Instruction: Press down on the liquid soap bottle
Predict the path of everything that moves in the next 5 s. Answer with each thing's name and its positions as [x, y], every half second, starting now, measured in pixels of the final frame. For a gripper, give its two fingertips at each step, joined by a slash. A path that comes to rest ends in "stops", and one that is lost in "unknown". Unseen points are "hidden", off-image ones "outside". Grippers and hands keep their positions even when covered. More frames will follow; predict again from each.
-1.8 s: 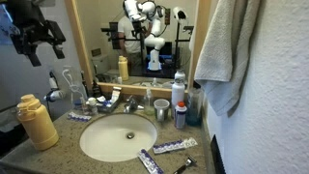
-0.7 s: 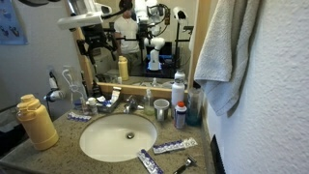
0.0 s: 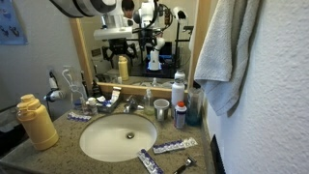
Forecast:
gripper: [132, 66]/[114, 68] [143, 72]/[127, 74] [148, 76]/[134, 78] [152, 78]/[138, 79] [155, 80]/[143, 81] [150, 84]/[146, 84] [147, 87]/[147, 87] stops

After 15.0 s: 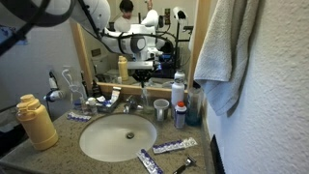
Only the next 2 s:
gripper: [143, 87]/[143, 87] [143, 87]/[142, 87] [141, 85]/[141, 85] [135, 83]/[135, 83] [129, 84]/[129, 84]

